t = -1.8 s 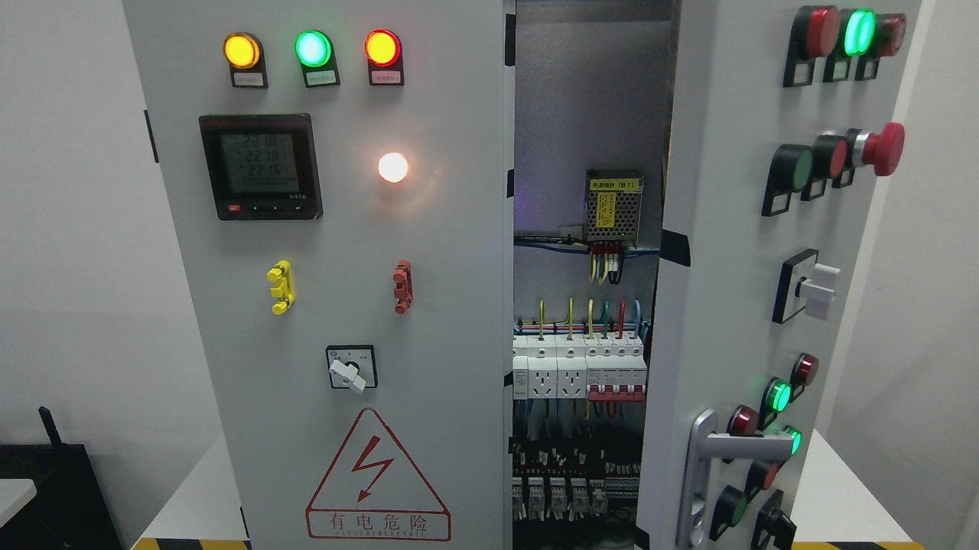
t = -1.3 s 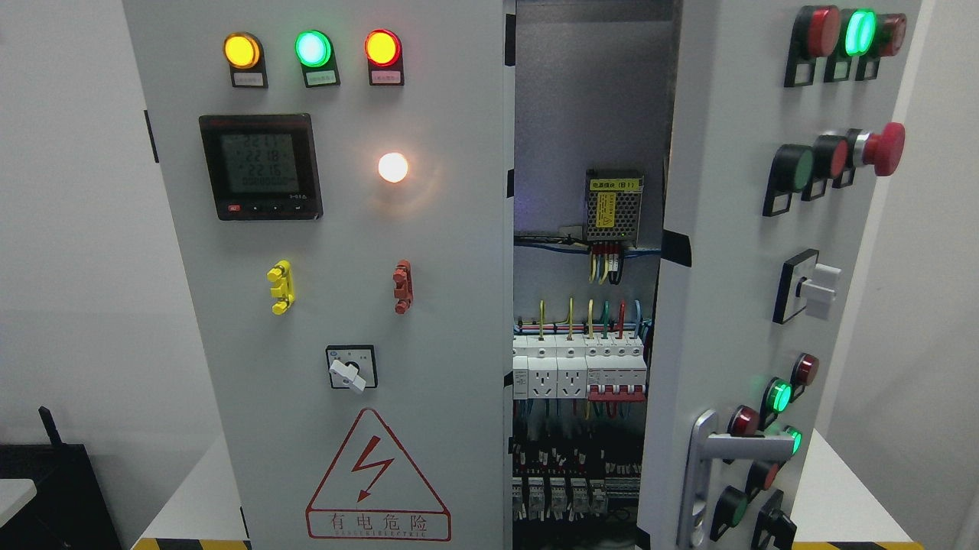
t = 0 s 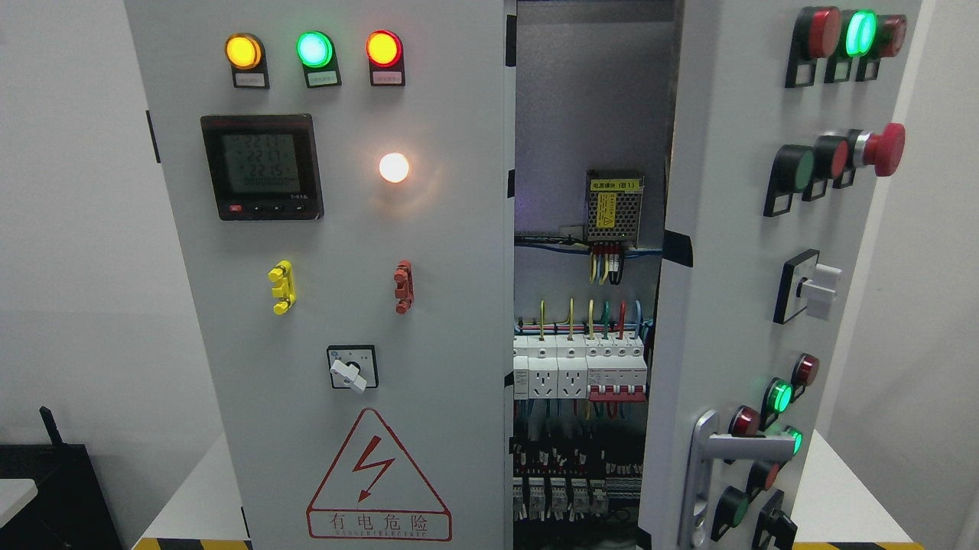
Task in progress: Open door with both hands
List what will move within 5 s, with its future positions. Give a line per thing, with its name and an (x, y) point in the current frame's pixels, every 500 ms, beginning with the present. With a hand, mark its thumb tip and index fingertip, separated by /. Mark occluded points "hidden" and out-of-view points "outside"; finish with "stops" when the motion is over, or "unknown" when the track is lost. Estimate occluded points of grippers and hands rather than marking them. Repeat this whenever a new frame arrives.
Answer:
left hand: outside outside outside (0, 416)/(86, 431) (0, 352)/(145, 365) (0, 303)/(177, 326) (27, 325)/(225, 360) (82, 283)/(283, 321) (178, 269)/(360, 316) (270, 231)/(435, 292) (365, 206)/(509, 276)

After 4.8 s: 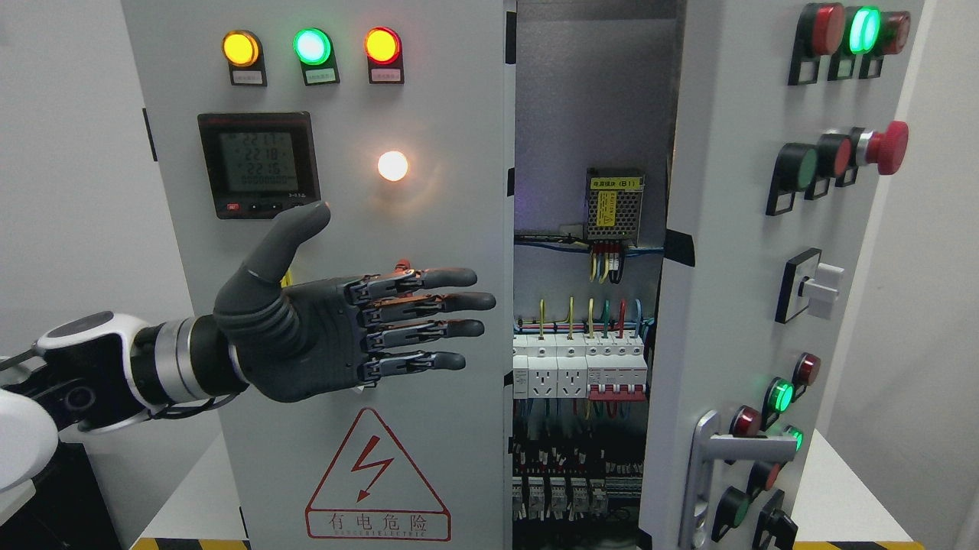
grey cabinet door with buttons and handle: (777, 275) (777, 275) (777, 275) (798, 275) (819, 275) (858, 280) (895, 286) (901, 296) (906, 302) stops
left hand: (324, 211)/(474, 277) (428, 199)/(562, 274) (529, 200)/(655, 281) (595, 201)/(712, 283) (661, 202)/(769, 284) (734, 210)/(839, 297) (811, 221)/(911, 312) (901, 234)/(977, 324) (976, 252)/(977, 339) (977, 272)/(977, 367) (977, 298)/(977, 390)

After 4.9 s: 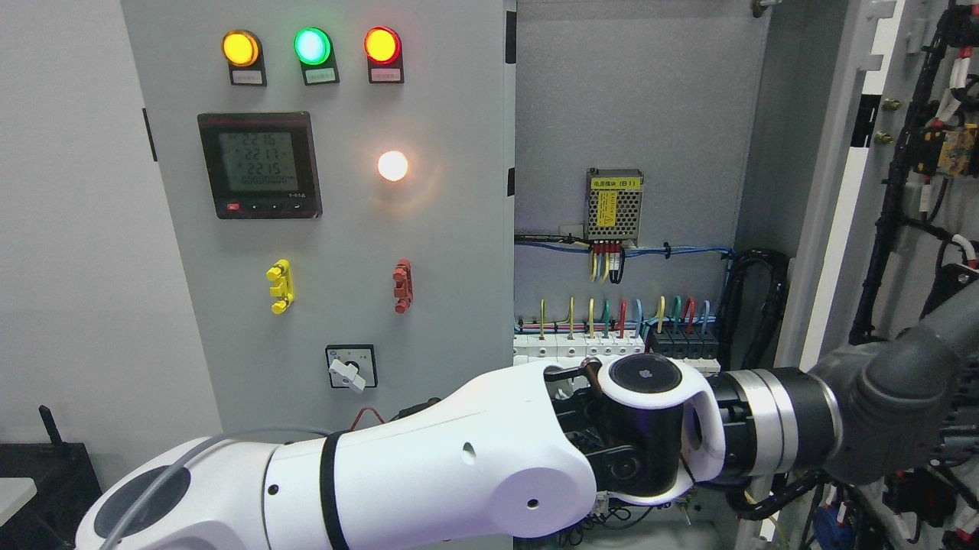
left hand: (977, 298)/(977, 390) (977, 298)/(977, 390) (819, 307)/(888, 382) outside outside outside outside outside outside outside outside

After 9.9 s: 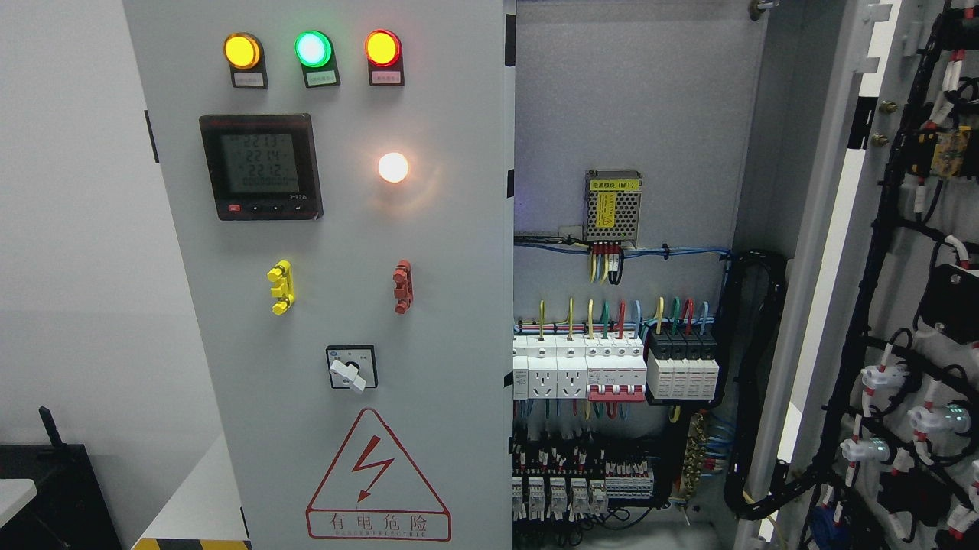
right hand: outside outside outside outside outside (603, 548)/(589, 527) (598, 547)/(582, 511) (589, 529)/(571, 493) (579, 506)/(559, 474) (568, 485)/(548, 458) (559, 469)/(540, 446)

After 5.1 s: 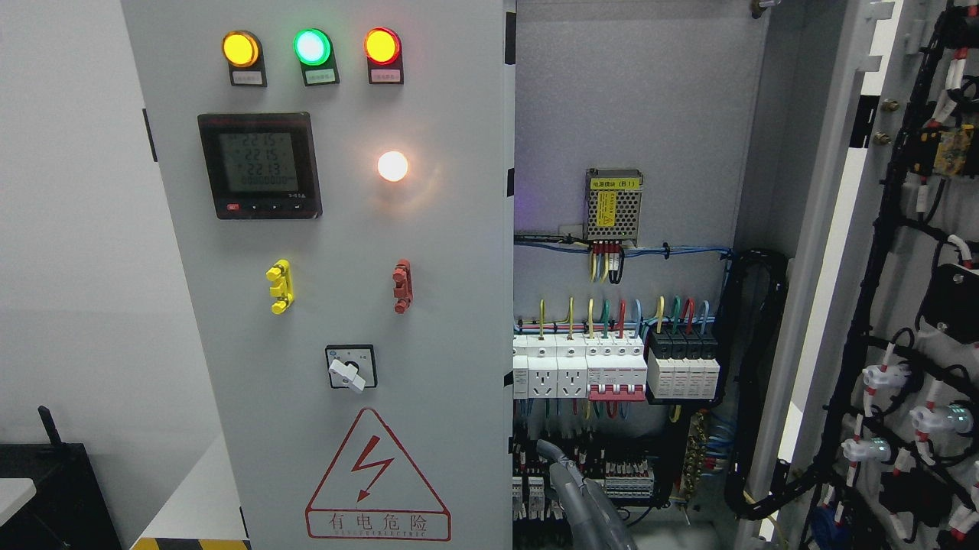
right hand: (557, 466)/(538, 443) (549, 455)/(531, 437) (545, 448)/(528, 431) (542, 443)/(524, 427) (538, 439)/(519, 424) (535, 436)/(514, 423) (532, 434)/(509, 422) (528, 432)/(505, 420) (523, 434)/(501, 423) stops

